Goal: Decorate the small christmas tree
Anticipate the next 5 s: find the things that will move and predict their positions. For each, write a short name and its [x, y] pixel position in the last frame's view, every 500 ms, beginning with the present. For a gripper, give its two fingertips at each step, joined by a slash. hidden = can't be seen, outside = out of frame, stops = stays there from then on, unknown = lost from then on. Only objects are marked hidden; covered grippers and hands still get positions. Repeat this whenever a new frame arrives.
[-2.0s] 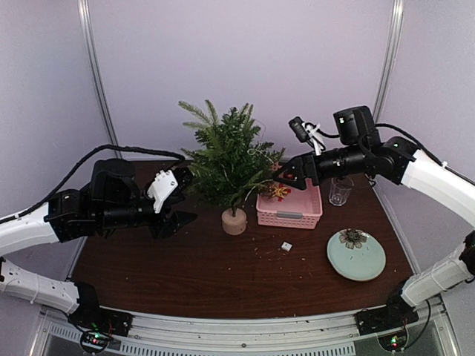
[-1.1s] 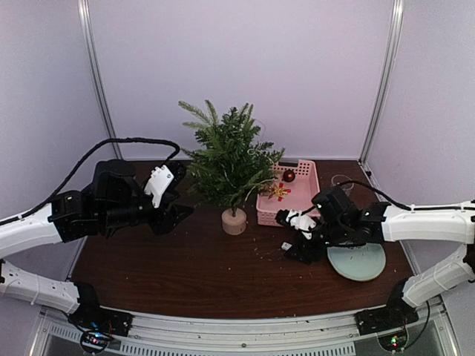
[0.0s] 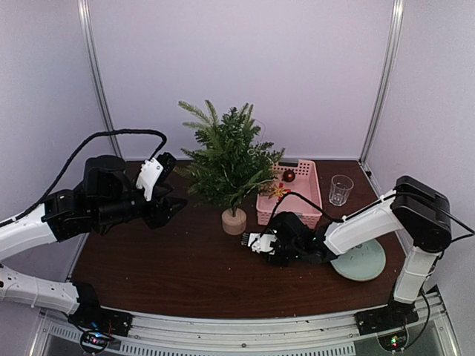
string lights with battery box: [254, 190] [245, 187] [238, 184] [233, 181] [231, 180] [227, 173] [220, 159] [220, 153] [217, 148] [220, 148] [221, 150]
robot's left gripper: [173, 189]/[186, 201] [173, 190]/[185, 203] [172, 217]/[182, 233] [195, 215]/[204, 225] [204, 203]/[212, 210] [201, 203]/[201, 203] [165, 176]/[165, 176] [157, 153]/[157, 153] [178, 133]/[178, 133] [189, 122]/[189, 122] [194, 136]/[194, 136]
robot's right gripper: [264, 250]/[266, 242] [261, 241]/[261, 241] [236, 229]/[236, 229] [215, 218]/[215, 218] [207, 222]/[207, 222] [205, 226]/[208, 220] [229, 225]/[241, 205] [251, 213]/[266, 194] [256, 213]/[272, 194] [259, 213]/[275, 195] [264, 207]/[282, 192]

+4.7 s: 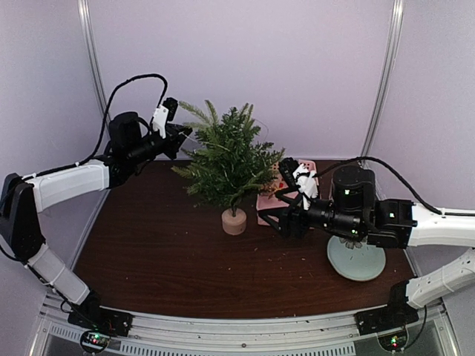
string lights with battery box: [220, 148] [222, 151] [222, 153] [222, 158] [222, 161] [222, 162] [222, 162] [222, 160] [224, 158] [227, 155] [231, 148]
small christmas tree: [230, 163] [230, 163] [230, 163] [228, 163] [227, 163] [226, 162] [226, 162] [227, 162] [230, 161] [235, 159] [242, 155]
robot's left gripper: [191, 130]/[191, 130] [196, 141]/[197, 142] [190, 143]/[198, 151] [182, 146]/[191, 159] [181, 150]/[188, 165] [167, 167]/[175, 182] [160, 181]/[172, 191] [160, 190]/[172, 199] [170, 201]/[179, 208] [189, 212]/[195, 219] [202, 216]/[207, 221]
robot's right gripper: [259, 213]/[276, 195] [265, 204]/[284, 191] [265, 205]/[283, 191] [264, 206]/[282, 192] [261, 205]/[279, 191] [255, 193]/[273, 182] [243, 200]/[259, 191] [253, 197]/[253, 197] [263, 190]/[263, 190] [270, 186]/[270, 186] [276, 182]/[276, 182]

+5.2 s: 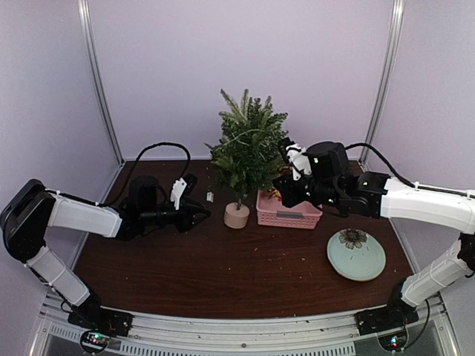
string lights with battery box: [235, 144] [239, 145] [240, 147] [228, 154] [222, 158] [223, 159] [225, 159] [224, 159] [226, 159] [225, 158] [224, 155]
small christmas tree: [247, 153] [247, 152] [244, 151] [231, 156] [229, 158] [229, 159] [231, 159] stops
robot's left gripper: [205, 208]/[210, 214] [204, 198]/[212, 207] [217, 186]/[227, 198] [192, 199]/[202, 214] [178, 210]/[189, 223] [178, 211]/[189, 223] [181, 211]/[190, 222] [188, 206]/[195, 214] [204, 193]/[207, 196] [205, 194]/[205, 194] [191, 173]/[191, 173]
robot's right gripper: [275, 182]/[275, 182] [251, 185]/[251, 185] [247, 184]/[247, 184] [242, 187]/[242, 187] [247, 195]/[247, 195] [260, 189]/[260, 189] [262, 186]/[262, 186] stops

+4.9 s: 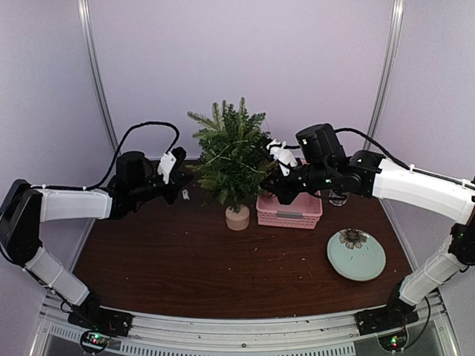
robot's left gripper: [192, 178]/[192, 178] [191, 162]/[191, 162] [178, 165]/[178, 165] [180, 158]/[180, 158] [185, 148]/[185, 148] [198, 148]/[201, 155] [193, 156]/[198, 169] [197, 176]/[202, 190] [194, 186]/[200, 205] [186, 199]/[194, 213] [191, 199]/[195, 203]
robot's right gripper: [262, 184]/[262, 184] [268, 182]/[268, 182] [269, 181]/[269, 181] [269, 181]/[269, 181] [269, 181]/[269, 181] [270, 180]/[270, 180] [274, 177]/[274, 177] [271, 179]/[273, 178] [266, 184]/[274, 175] [264, 185]/[276, 172] [262, 186]/[274, 172]

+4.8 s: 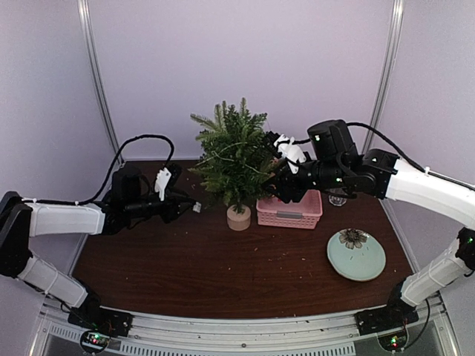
robot's left gripper: [189, 196]/[195, 202] [194, 196]/[197, 199] [191, 181]/[191, 181] [197, 144]/[197, 144] [210, 150]/[210, 150] [207, 153]/[208, 154] [209, 159]/[210, 160] [206, 174]/[210, 178] [195, 181]/[204, 191] [161, 169]/[180, 176] [145, 165]/[168, 165]
robot's right gripper: [262, 186]/[274, 172] [263, 186]/[275, 172] [263, 185]/[276, 171] [263, 183]/[281, 165] [264, 185]/[283, 166] [265, 186]/[283, 167] [264, 183]/[282, 164] [263, 184]/[282, 164] [263, 184]/[284, 162] [278, 184]/[300, 162] [303, 179]/[328, 171]

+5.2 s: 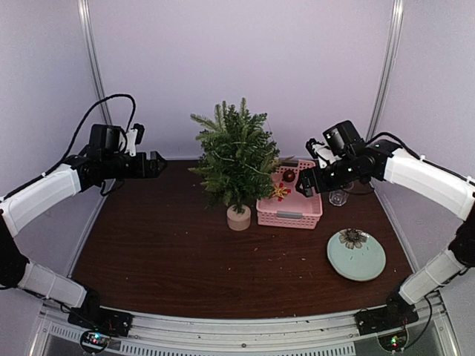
pink plastic basket: [289, 196] [289, 196] [302, 198] [307, 205] stops
dark red bauble: [289, 176] [289, 176] [292, 179] [296, 188] [297, 188] [298, 188] [298, 188] [298, 187] hidden hidden hidden
gold and red ornament: [278, 191] [278, 191] [285, 197] [289, 203] [289, 203] [289, 203] [289, 203] [289, 205] [289, 209] stops
robot's left gripper: [144, 166]/[167, 164] [146, 176]/[170, 175] [146, 178]/[170, 176] [140, 183]/[164, 183] [148, 179]/[171, 179] [150, 180]/[174, 180] [151, 180]/[174, 180] [151, 180]/[174, 180] stops
robot's right gripper: [297, 188]/[322, 183] [292, 189]/[314, 188] [303, 215]/[326, 214] [303, 226]/[325, 223] [298, 193]/[309, 190] [296, 193]/[301, 189] [296, 196]/[301, 193] [297, 207]/[301, 205] [294, 216]/[298, 212] [295, 211]/[300, 207] [294, 212]/[297, 209]

